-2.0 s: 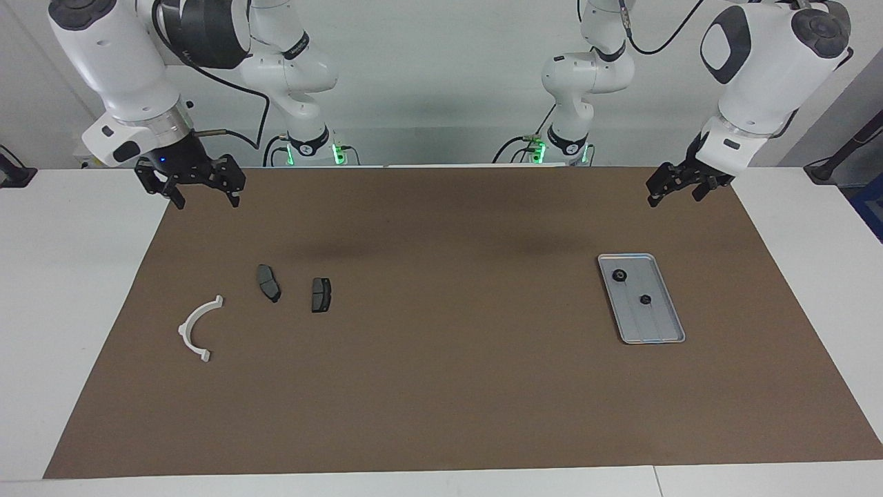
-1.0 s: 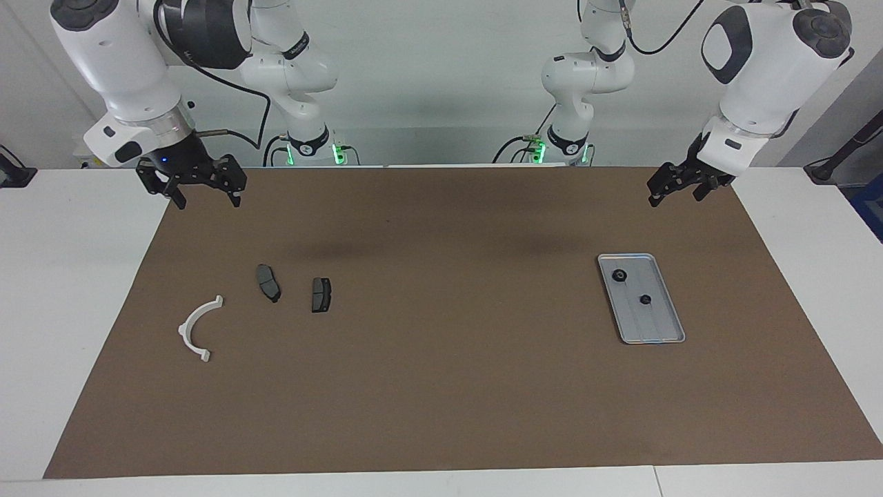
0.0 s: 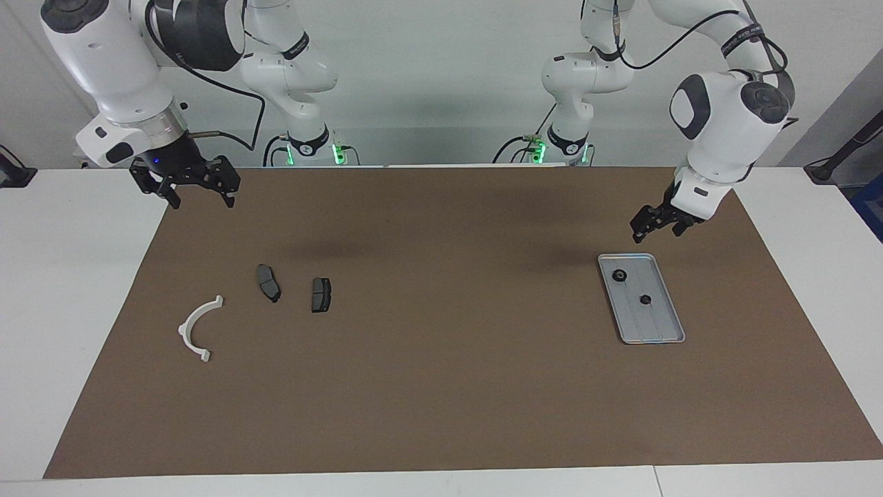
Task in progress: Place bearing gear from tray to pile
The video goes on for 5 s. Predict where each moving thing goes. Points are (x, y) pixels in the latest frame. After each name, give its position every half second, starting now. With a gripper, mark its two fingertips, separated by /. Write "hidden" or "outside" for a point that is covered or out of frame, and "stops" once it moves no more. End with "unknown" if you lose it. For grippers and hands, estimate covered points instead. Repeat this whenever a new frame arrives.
larger black bearing gear: (620, 275) (620, 275) (620, 275) (620, 275) (620, 275) (620, 275) (620, 275) (620, 275) (616, 275) (562, 271) (495, 265)
robot's left gripper: (639, 240)/(676, 233) (628, 260)/(659, 252) (622, 275)/(645, 268) (615, 279)/(637, 272) (609, 279)/(631, 272) (611, 279)/(633, 272) (609, 280)/(631, 273) (612, 280)/(628, 276) (615, 281)/(626, 277) (577, 279)/(589, 273) (496, 270)/(506, 263)

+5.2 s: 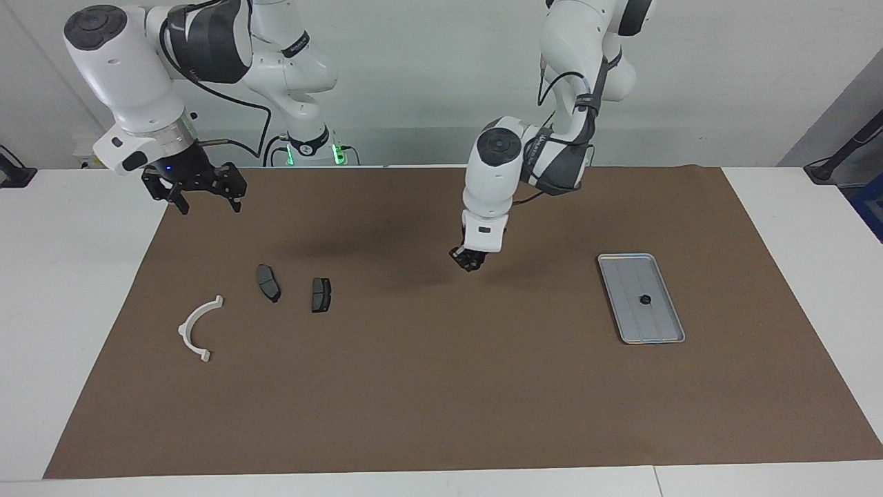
larger black bearing gear: (468, 262) (440, 272) (424, 280) stops
robot's left gripper: (468, 270)/(478, 262) (427, 282)/(437, 275) (419, 288)/(429, 280) (418, 289)/(428, 281) (418, 291)/(428, 283) (417, 293)/(428, 284) (418, 299)/(444, 276) (488, 299)/(516, 275) (578, 288)/(610, 273) (615, 298)/(645, 291) (636, 295)/(662, 290)
robot's right gripper: (187, 211)/(236, 209) (185, 211)/(234, 208) (185, 210)/(234, 208) (185, 210)/(233, 208) (184, 211)/(232, 208) (182, 211)/(231, 208) (182, 211)/(231, 208) (189, 215)/(238, 213) (275, 238)/(322, 237) (379, 249)/(421, 246) (402, 275)/(442, 271)

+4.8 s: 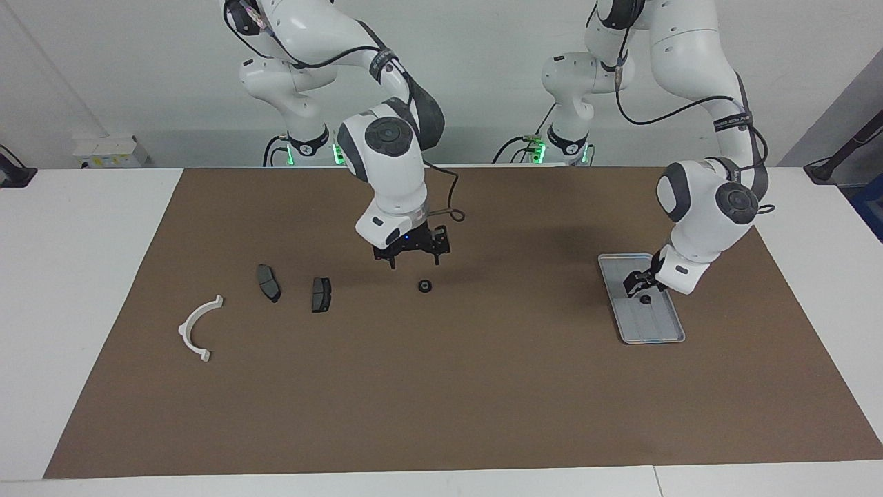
larger black bearing gear: (425, 286) (425, 286) (425, 286) (425, 286) (425, 286) (425, 286) (425, 286) (420, 286) (345, 302) (270, 319) (243, 329)
smaller black bearing gear: (646, 300) (646, 300) (646, 300) (646, 300) (646, 300) (646, 300) (644, 300) (642, 300) (563, 292) (483, 285) (419, 293)
robot's left gripper: (631, 296)/(660, 290) (635, 296)/(660, 291) (637, 298)/(659, 293) (637, 300)/(658, 296) (634, 300)/(655, 296) (636, 301)/(652, 298) (638, 301)/(647, 299) (631, 300)/(639, 298) (554, 295)/(562, 291) (454, 282)/(463, 278) (415, 297)/(423, 292)
robot's right gripper: (394, 264)/(435, 261) (419, 284)/(453, 279) (407, 292)/(440, 287) (405, 291)/(438, 286) (409, 289)/(439, 285) (411, 290)/(438, 286) (418, 290)/(432, 288) (400, 293)/(415, 291) (259, 314)/(277, 310) (227, 331)/(244, 326) (238, 335)/(254, 330)

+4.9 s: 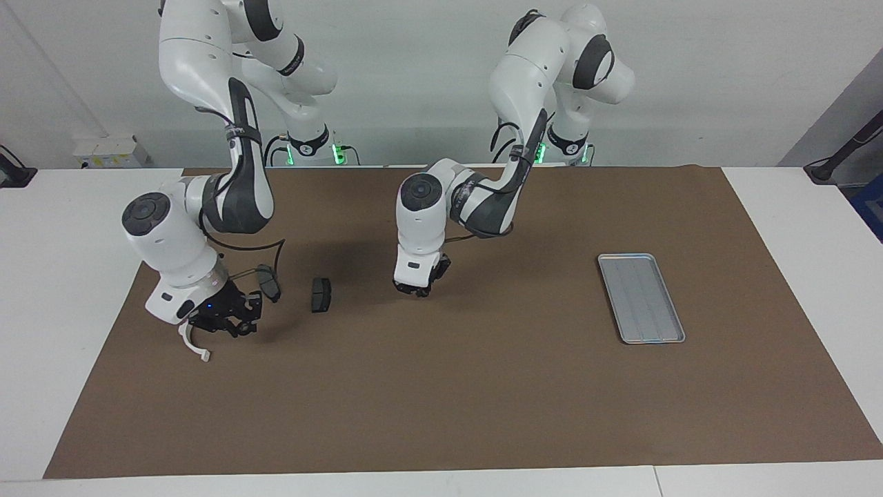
robot's left gripper: (416, 295)/(425, 290) (411, 296)/(419, 291) (412, 299)/(420, 294) (409, 301)/(424, 292) (422, 305)/(452, 284) (500, 289)/(531, 266) (582, 253)/(616, 236) (648, 226)/(682, 211) (650, 211)/(685, 197) stops
robot's right gripper: (237, 334)/(253, 329) (239, 336)/(255, 332) (235, 340)/(251, 335) (235, 341)/(252, 336) (218, 341)/(260, 330) (229, 318)/(275, 308) (242, 316)/(287, 308) (264, 312)/(309, 306) (333, 293)/(377, 291) (415, 263)/(455, 259) (413, 281)/(451, 276)

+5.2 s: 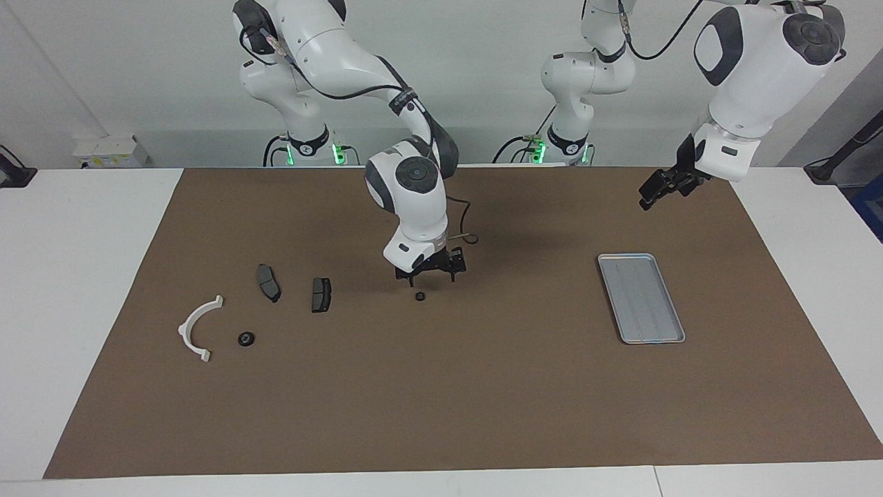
smaller black bearing gear: (419, 295) (419, 295) (419, 295) (419, 295) (413, 298) (347, 318) (292, 329) (276, 338) stops
robot's right gripper: (414, 287)/(449, 283) (403, 297)/(437, 292) (404, 298)/(435, 293) (413, 298)/(426, 296) (409, 303)/(418, 301) (323, 325)/(334, 323) (279, 339)/(290, 337) (273, 341)/(283, 338) (270, 342)/(281, 339) (273, 340)/(286, 337) (251, 339)/(293, 328)

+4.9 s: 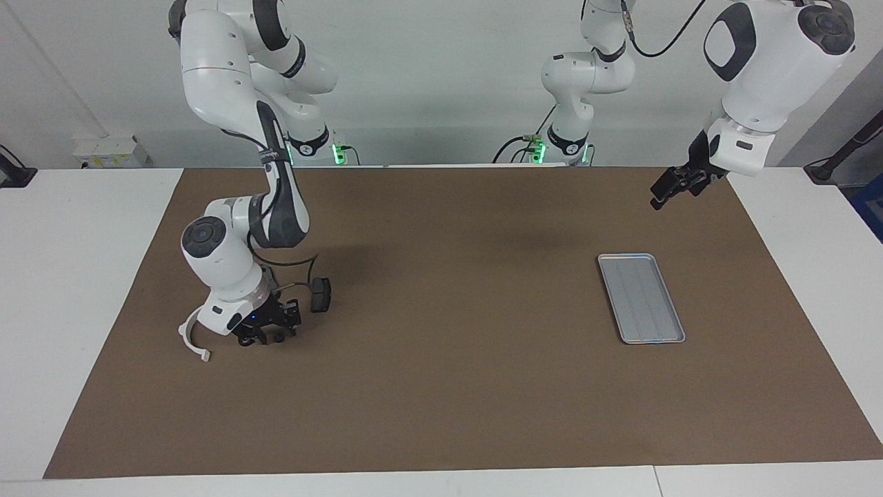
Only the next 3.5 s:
robot's right gripper: (257, 341)/(295, 331) (215, 304)/(264, 293) (176, 228)/(230, 221) (188, 193)/(242, 189) (197, 188)/(250, 185) (179, 187)/(232, 185) (188, 187)/(239, 185) (188, 187)/(239, 185)

